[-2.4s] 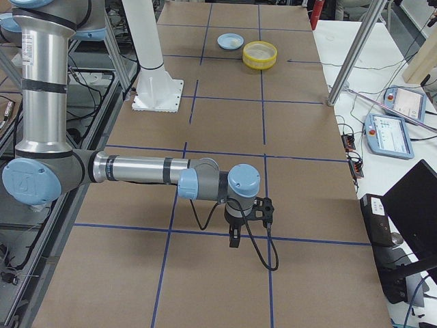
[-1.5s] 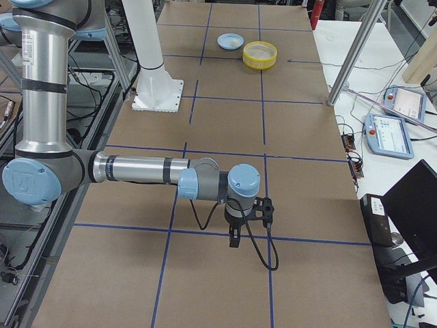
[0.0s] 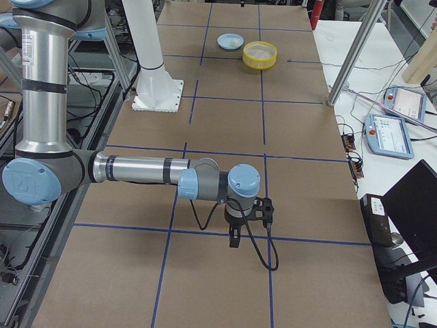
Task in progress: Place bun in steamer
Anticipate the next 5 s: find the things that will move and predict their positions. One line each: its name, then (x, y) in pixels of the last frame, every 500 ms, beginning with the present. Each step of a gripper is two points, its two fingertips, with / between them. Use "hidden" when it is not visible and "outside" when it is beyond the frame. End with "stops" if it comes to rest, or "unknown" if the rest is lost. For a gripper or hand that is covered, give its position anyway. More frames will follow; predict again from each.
robot's left gripper: (242, 8)/(241, 13) (239, 21)/(238, 28) (236, 33)/(234, 40) (235, 38)/(233, 45) (235, 40)/(233, 46) (235, 40)/(233, 47) (236, 42)/(234, 48) (236, 42)/(234, 48) (236, 43)/(234, 48) stops

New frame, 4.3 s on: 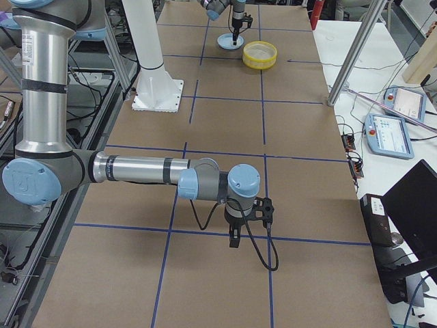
white bun: (234, 43) (234, 42) (236, 36) (243, 24) (253, 23) (258, 39) (260, 49) (259, 51) stops
robot's left gripper: (235, 44)/(234, 48) (234, 46)/(234, 47) (233, 41)/(233, 41) (243, 25)/(242, 26) (255, 27)/(254, 29) (259, 45)/(259, 46) (259, 51)/(259, 52) (258, 53)/(258, 54) (257, 54)/(257, 56) (258, 51)/(257, 56) (261, 34)/(259, 39)

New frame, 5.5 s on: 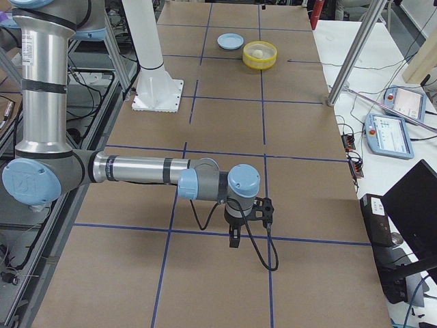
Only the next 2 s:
robot's left gripper: (265, 4)/(263, 10) outside outside stops

